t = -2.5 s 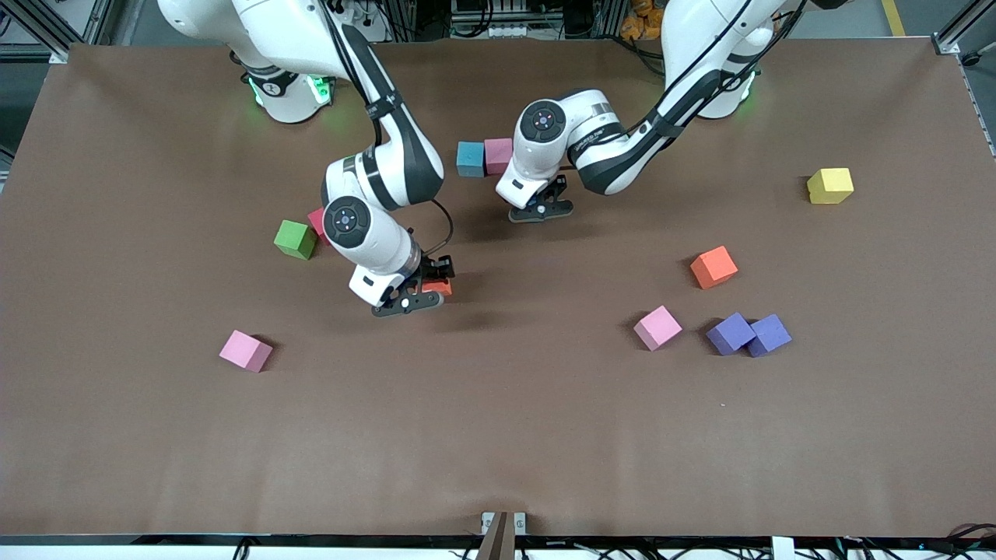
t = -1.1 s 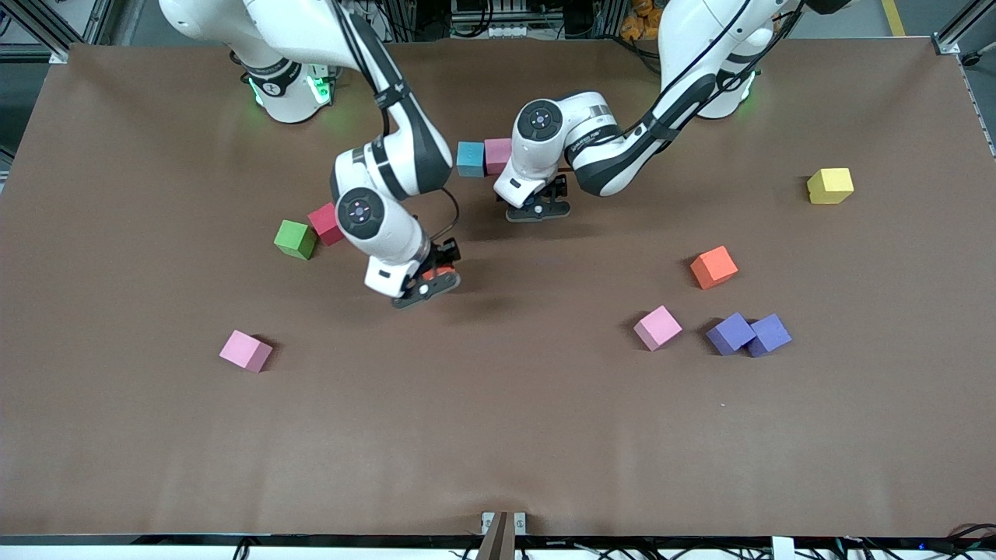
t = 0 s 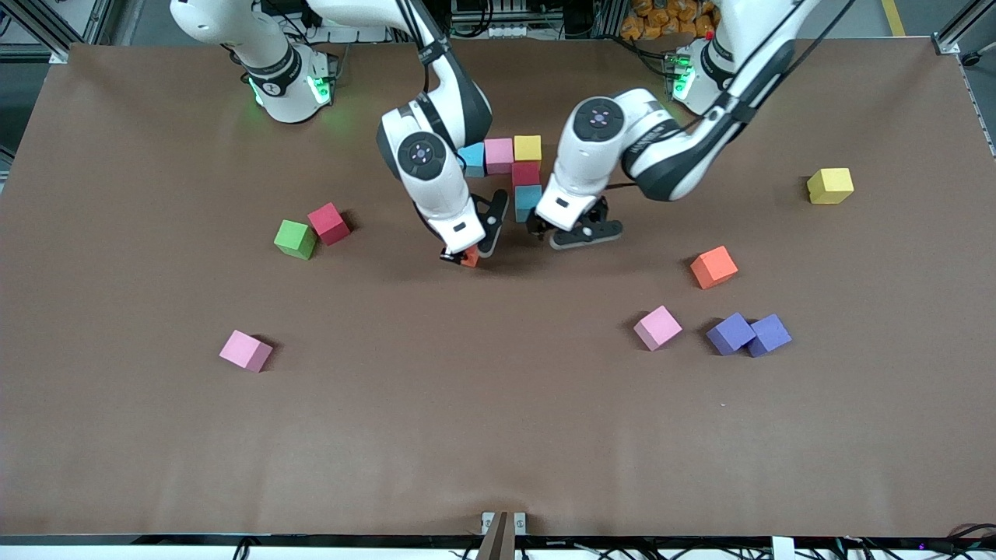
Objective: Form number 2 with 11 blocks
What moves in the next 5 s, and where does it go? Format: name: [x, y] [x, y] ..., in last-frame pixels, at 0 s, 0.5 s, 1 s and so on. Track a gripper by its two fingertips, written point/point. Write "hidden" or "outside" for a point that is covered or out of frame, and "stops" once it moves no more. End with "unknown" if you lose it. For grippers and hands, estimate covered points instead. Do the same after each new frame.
orange block: [465, 252] [475, 240] [482, 223] [490, 211] [495, 204] stops
robot's left gripper: [540, 237]/[581, 229] [586, 266]/[628, 259] [612, 291]/[653, 281] [629, 308]/[669, 294] [644, 316]/[683, 301] [643, 322]/[681, 306] [644, 324]/[682, 308] [642, 329]/[679, 313] [641, 331]/[678, 315] [638, 332]/[675, 316] [646, 333]/[672, 323]
robot's right gripper: [463, 256]/[471, 233] [474, 247]/[477, 224] [483, 229]/[486, 208] [495, 214]/[497, 192] [497, 210]/[499, 189] [499, 211]/[501, 190] [504, 211]/[506, 190] [505, 212]/[507, 189] [505, 216]/[509, 183] [497, 219]/[500, 183] [443, 245]/[454, 205]

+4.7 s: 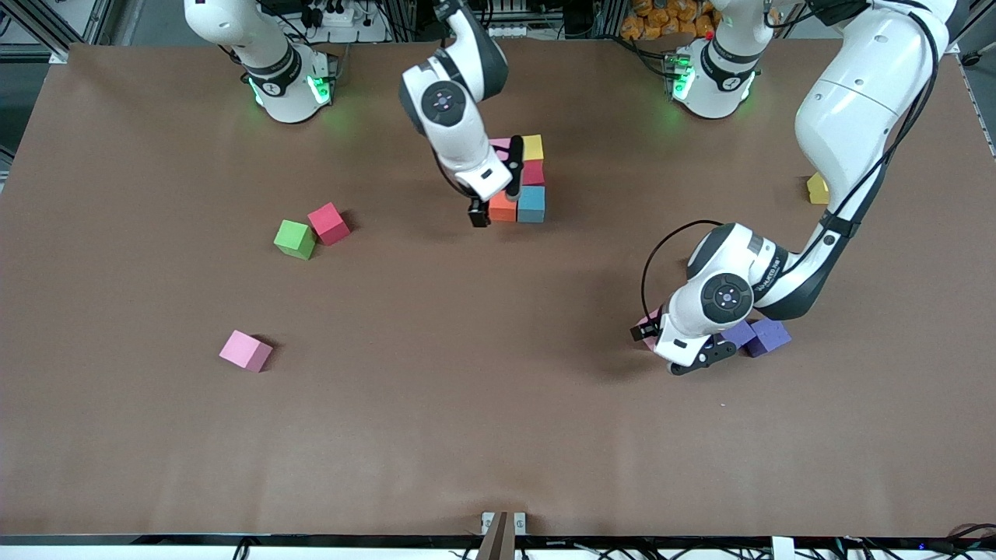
pink block: [657, 327] [649, 327] hidden hidden hidden [461, 198] [462, 198] stops
pink block: [246, 350] [246, 350] [246, 350] [246, 350] [246, 350] [246, 350] [260, 352] [273, 355] [299, 349] [340, 330] [355, 318]
robot's left gripper: [642, 333]/[678, 319] [639, 331]/[664, 323] [580, 313]/[607, 309] [512, 275]/[536, 265] [475, 231]/[495, 214] [451, 203]/[464, 181] [452, 204]/[457, 181] [458, 204]/[461, 181] [462, 206]/[466, 184] stops
robot's right gripper: [485, 221]/[489, 184] [402, 269]/[418, 230] [291, 314]/[316, 277] [227, 351]/[257, 315] [234, 365]/[259, 328] [231, 373]/[257, 337] [232, 370]/[257, 338] [246, 367]/[264, 346] [286, 363]/[307, 346] [334, 333]/[357, 323] [342, 319]/[366, 314]

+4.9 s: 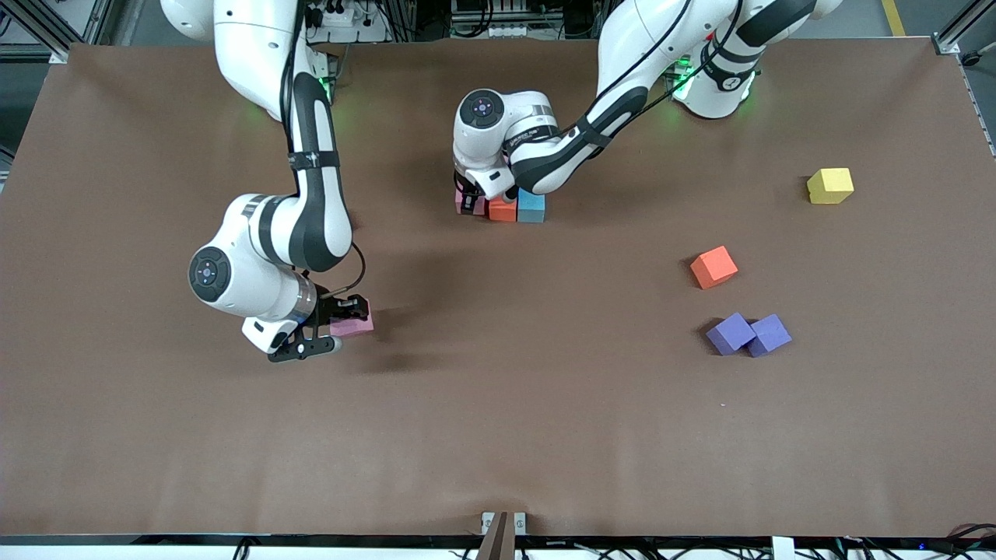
pink block: [350, 320] [369, 312] [396, 309] [402, 309] [401, 310] [402, 310] [409, 323] stops
robot's right gripper: [341, 321]/[365, 316] [358, 313]/[384, 311] [391, 306]/[417, 308] [391, 308]/[417, 310] [391, 307]/[418, 309] [391, 307]/[417, 309] [395, 318]/[421, 320] [405, 329]/[431, 329] stops

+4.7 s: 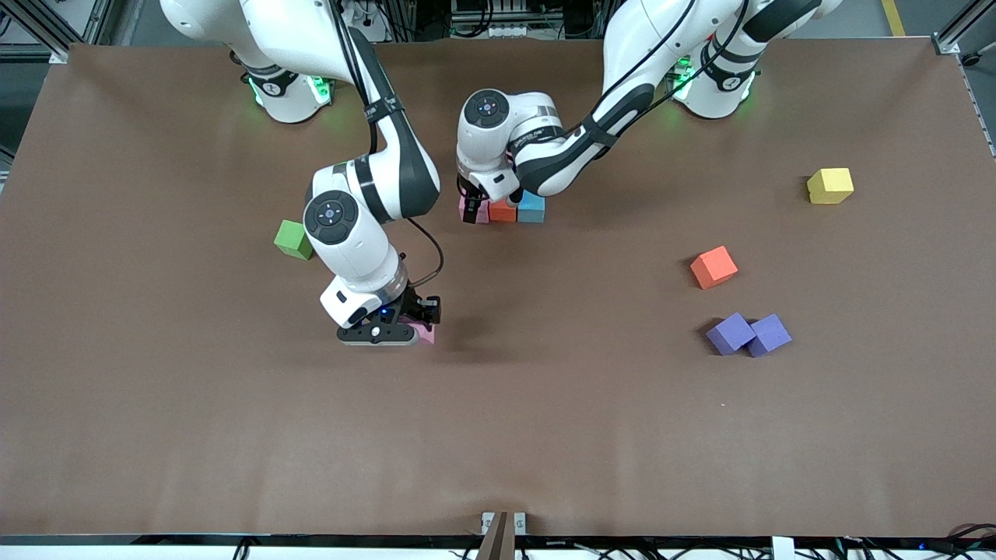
pink block: [417, 327] [413, 324] [417, 319] [425, 311] [449, 289] [463, 264] [465, 245] [464, 237] [466, 234] stops
robot's left gripper: [469, 217]/[474, 187] [471, 217]/[476, 186] [482, 217]/[488, 185] [526, 244]/[539, 210] [592, 268]/[614, 237] [616, 280]/[642, 252] [640, 292]/[668, 266] [686, 312]/[719, 292] [713, 315]/[749, 300] [724, 309]/[760, 296] [727, 296]/[762, 285]
robot's right gripper: [403, 328]/[429, 328] [399, 325]/[425, 325] [398, 322]/[425, 322] [412, 312]/[437, 312] [440, 288]/[464, 288] [453, 261]/[477, 261] [455, 242]/[478, 243] [454, 237]/[477, 239] [456, 234]/[479, 236] stops

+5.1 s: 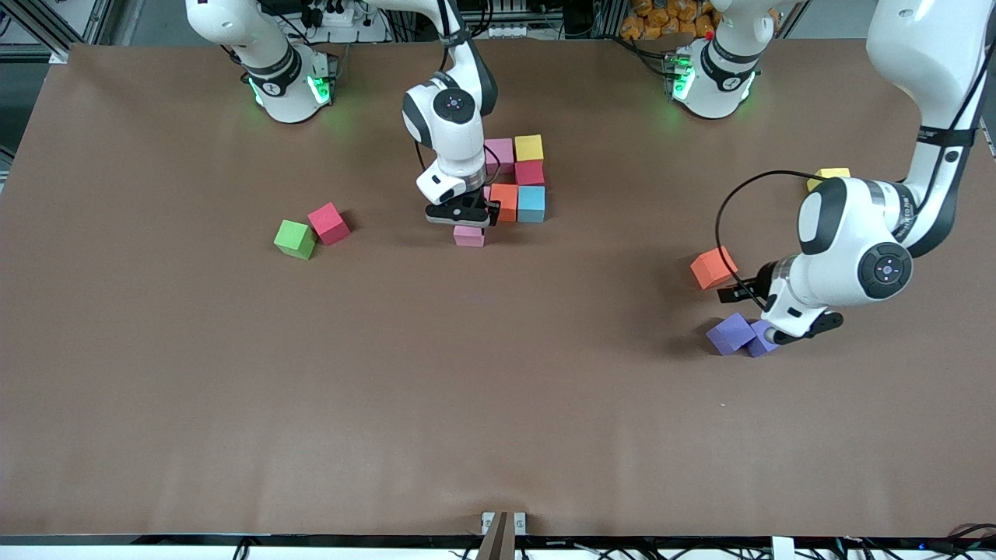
orange block: [713, 266] [713, 266] [713, 266] [713, 266] [713, 266] [713, 266] [712, 267] [711, 267] [702, 280] [651, 294] [585, 293]
robot's left gripper: [723, 294]/[759, 282] [712, 279]/[746, 267] [709, 271]/[743, 259] [707, 269]/[741, 257] [705, 269]/[739, 257] [701, 271]/[735, 259] [700, 270]/[731, 259] [701, 269]/[724, 261] [696, 278]/[718, 275] [642, 289]/[667, 290] [567, 282]/[591, 282]
robot's right gripper: [459, 230]/[482, 232] [453, 226]/[489, 231] [452, 226]/[489, 231] [449, 229]/[487, 235] [447, 240]/[484, 249] [421, 272]/[459, 281] [345, 301]/[386, 296] [293, 294]/[332, 289] [238, 271]/[274, 274] [242, 260]/[273, 265] [273, 249]/[303, 257]

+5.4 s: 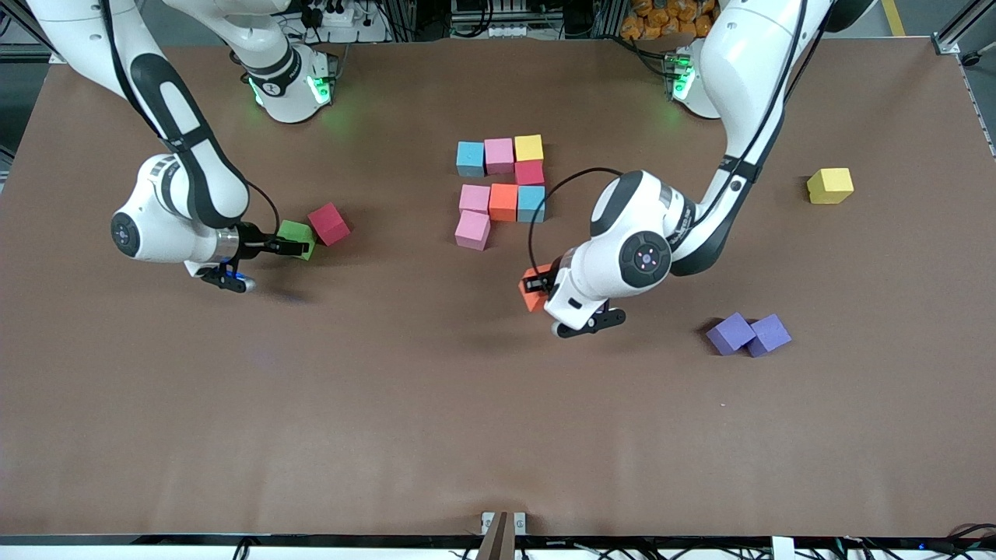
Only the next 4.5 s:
orange block: [538, 288] [506, 291] [474, 285] [462, 289] [451, 293] [453, 300] [504, 320] [537, 320] [561, 315] [574, 311]
green block: [294, 240] [294, 239] [295, 240] [301, 267] [308, 293] [313, 314] [315, 312] [332, 309] [386, 299] [430, 286]
robot's left gripper: [530, 285]/[553, 280] [498, 295]/[514, 278] [468, 297]/[472, 273] [459, 304]/[454, 279] [441, 303]/[430, 279] [456, 309]/[444, 286] [510, 335]/[499, 309] [540, 333]/[536, 306] [560, 330]/[559, 303] [573, 325]/[575, 298]
robot's right gripper: [276, 239]/[306, 247] [278, 231]/[308, 239] [289, 231]/[308, 236] [275, 270]/[297, 271] [299, 301]/[323, 298] [304, 308]/[328, 305] [305, 304]/[329, 302] [321, 300]/[346, 299] [377, 291]/[402, 292] [425, 276]/[449, 278]

